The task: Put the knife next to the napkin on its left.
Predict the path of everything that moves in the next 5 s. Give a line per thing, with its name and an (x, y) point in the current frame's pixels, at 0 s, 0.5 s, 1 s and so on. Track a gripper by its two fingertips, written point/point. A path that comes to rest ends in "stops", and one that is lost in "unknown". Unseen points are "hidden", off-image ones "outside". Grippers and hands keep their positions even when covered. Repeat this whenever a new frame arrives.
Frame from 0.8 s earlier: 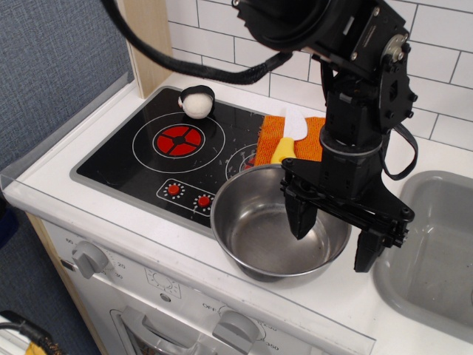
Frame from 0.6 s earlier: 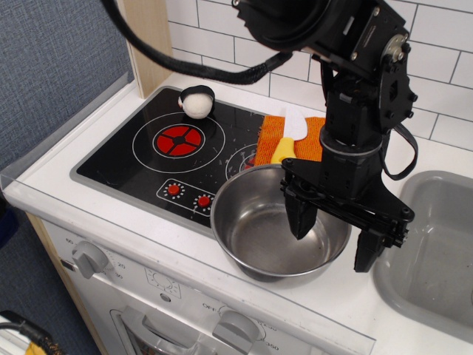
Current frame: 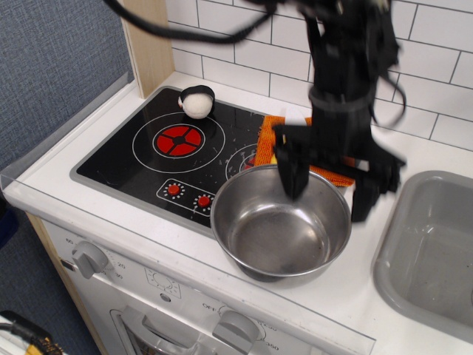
toy knife with yellow handle: (290, 139) (290, 139) (290, 139) (290, 139) (290, 139) (293, 141) (297, 143) (300, 144) (299, 141) (295, 129) (295, 136)
orange napkin: (306, 149) (306, 149) (306, 149) (306, 149) (306, 149) (307, 150) (311, 151) (313, 152) (312, 152) (299, 147) (296, 150)
black robot gripper: (293, 198)/(358, 222) (289, 126)/(351, 143) (279, 141)/(335, 154) (264, 144)/(318, 157) (257, 151)/(308, 163) (274, 153)/(297, 158) (269, 158)/(305, 166) (272, 162)/(309, 170) (279, 155)/(309, 162) (276, 135)/(307, 142) (271, 139)/(306, 146)

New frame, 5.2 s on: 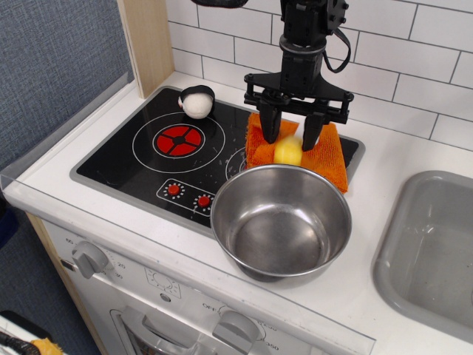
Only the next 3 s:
toy knife with yellow handle: (295, 141) (294, 146) (294, 146) (294, 146) (280, 142) (262, 137) (244, 132)
black robot gripper: (270, 143)/(307, 150) (262, 145)/(313, 157) (265, 153)/(312, 163) (268, 161)/(310, 170) (257, 155)/(295, 163) (242, 145)/(276, 153) (227, 135)/(257, 142)

